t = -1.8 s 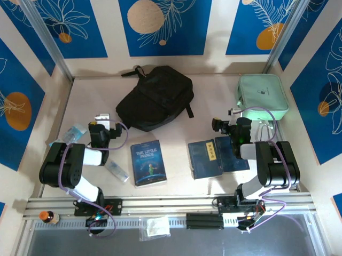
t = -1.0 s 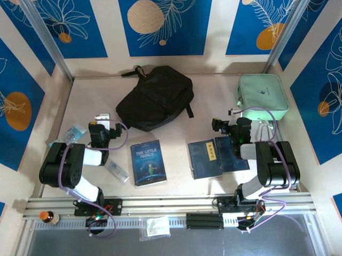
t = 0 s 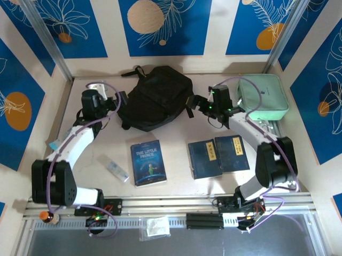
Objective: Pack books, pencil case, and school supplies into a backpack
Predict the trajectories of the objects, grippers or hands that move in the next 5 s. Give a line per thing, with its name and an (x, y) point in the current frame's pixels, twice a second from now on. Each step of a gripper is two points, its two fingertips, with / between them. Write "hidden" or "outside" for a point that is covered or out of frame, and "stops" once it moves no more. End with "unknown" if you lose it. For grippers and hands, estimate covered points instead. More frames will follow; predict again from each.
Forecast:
black backpack: (156, 99) (159, 99) (164, 99) (170, 99) stops
left gripper: (108, 96)/(127, 96) (137, 104)/(148, 110) (164, 111)/(169, 122) (173, 105)/(177, 116) (185, 106)/(187, 115) (189, 107)/(189, 114) (189, 108)/(189, 113) (188, 109)/(188, 113) (186, 111)/(185, 114) (181, 115)/(180, 118) (174, 120)/(173, 123)
right gripper: (188, 101)/(202, 105) (183, 106)/(195, 111) (184, 109)/(194, 115) (193, 102)/(203, 111) (200, 107)/(209, 117) (201, 109)/(209, 118) (201, 109)/(208, 118) (198, 108)/(205, 117) (191, 106)/(197, 113) (189, 110)/(192, 113) (190, 109)/(193, 113)

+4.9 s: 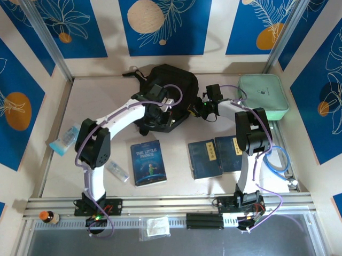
black backpack: (167, 99) (171, 99) (175, 99) (179, 101) (180, 101) (181, 101) (182, 101) (183, 102) (184, 102) (182, 103) (182, 103)
left gripper: (173, 121)/(172, 124) (178, 118)/(176, 121) (183, 116)/(181, 119) (195, 121)/(193, 124) (190, 125)/(188, 128) (172, 129)/(169, 132) (176, 128)/(174, 131) (180, 127)/(178, 131) (184, 126)/(182, 130) (177, 129)/(174, 133) (172, 130)/(170, 134)
right gripper: (189, 110)/(191, 113) (195, 107)/(200, 115) (200, 105)/(208, 117) (200, 113)/(206, 129) (197, 121)/(201, 127) (200, 122)/(203, 126) (198, 122)/(201, 127) (196, 122)/(200, 129) (194, 122)/(198, 130) stops

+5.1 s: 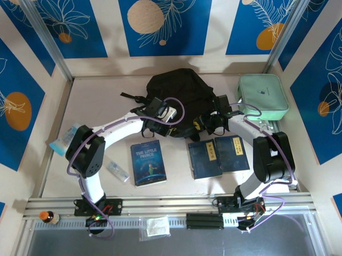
black backpack: (182, 103) (176, 102) (171, 100) (165, 99) stops
navy book with yellow label: (205, 159) (205, 159) (205, 159) (205, 159) (204, 155) (202, 150) (200, 146) (200, 146) (200, 146) (200, 146) (204, 144)
left gripper: (172, 130)/(169, 134) (163, 122)/(162, 126) (155, 113)/(154, 117) (146, 105)/(146, 109) (162, 111)/(162, 116) (178, 117)/(177, 122) (193, 124)/(193, 129) (194, 130)/(193, 135) (194, 137)/(194, 142) (195, 138)/(195, 143) (199, 135)/(198, 139)
right gripper: (194, 123)/(197, 128) (186, 120)/(190, 127) (178, 118)/(183, 126) (169, 116)/(176, 124) (178, 120)/(185, 129) (186, 124)/(195, 134) (194, 128)/(204, 139) (202, 136)/(209, 144) (209, 144)/(214, 150) (210, 146)/(215, 151) (212, 147)/(217, 152)

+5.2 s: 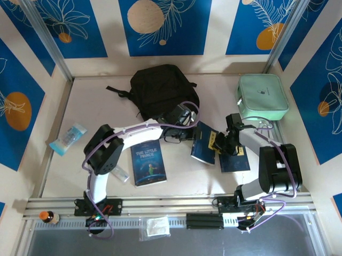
navy book with yellow label: (205, 143) (203, 142) (199, 134) (184, 95) (181, 91) (185, 93) (188, 96) (194, 99) (205, 103) (216, 107) (220, 109)
left gripper: (200, 133)/(200, 137) (203, 135)/(202, 139) (197, 129)/(197, 132) (181, 94)/(180, 99) (177, 89)/(176, 95) (177, 91)/(173, 99) (176, 93)/(170, 103) (177, 96)/(170, 107) (185, 102)/(178, 111) (192, 108)/(187, 116) (194, 111)/(191, 116)
right gripper: (213, 147)/(217, 153) (209, 147)/(215, 152) (208, 133)/(216, 142) (203, 111)/(207, 124) (190, 100)/(192, 118) (192, 101)/(194, 114) (193, 101)/(195, 111) (197, 103)/(199, 109) (207, 106)/(210, 112) (218, 110)/(221, 115) (222, 112)/(224, 116)

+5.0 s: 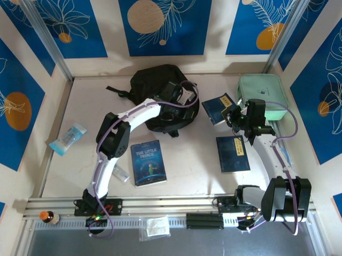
black backpack: (165, 99) (166, 99) (170, 103) (171, 104) (172, 104) (172, 104) (173, 105) (174, 106) (175, 107) (173, 104) (174, 104)
navy book with yellow label: (220, 109) (220, 109) (211, 112) (198, 115) (194, 113) (194, 112) (194, 115) (190, 110) (181, 103) (172, 98) hidden
left gripper: (194, 111)/(191, 116) (193, 111)/(191, 115) (192, 97)/(190, 100) (190, 105)/(188, 109) (180, 119)/(176, 123) (178, 113)/(173, 118) (176, 102)/(174, 106) (176, 94)/(174, 99) (177, 91)/(175, 95) stops
right gripper: (222, 112)/(224, 116) (222, 112)/(224, 116) (214, 116)/(217, 121) (203, 118)/(206, 122) (199, 117)/(202, 121) (199, 117)/(202, 120) (199, 120)/(202, 123) (195, 115)/(198, 118) (186, 109)/(189, 112) (179, 104)/(181, 108) (179, 107)/(181, 114)

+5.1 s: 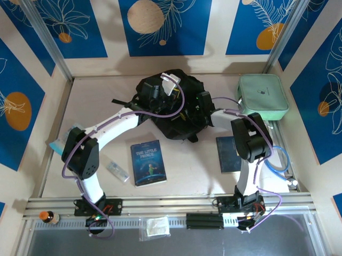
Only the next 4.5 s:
The Little Prince book: (149, 163) (149, 163) (149, 163) (149, 163) (149, 163) (148, 157) (147, 150) (147, 143) stops
left gripper: (179, 92)/(177, 96) (178, 94)/(177, 98) (178, 104)/(181, 109) (153, 113)/(158, 120) (127, 122)/(135, 130) (125, 127)/(128, 136) (129, 131)/(126, 140) (133, 135)/(123, 145) (135, 136)/(125, 146) (136, 136)/(127, 145)
right gripper: (179, 107)/(181, 116) (182, 108)/(186, 117) (199, 113)/(209, 121) (174, 118)/(180, 131) (149, 123)/(151, 142) (144, 124)/(146, 141) (144, 125)/(146, 137) (143, 125)/(146, 133) stops

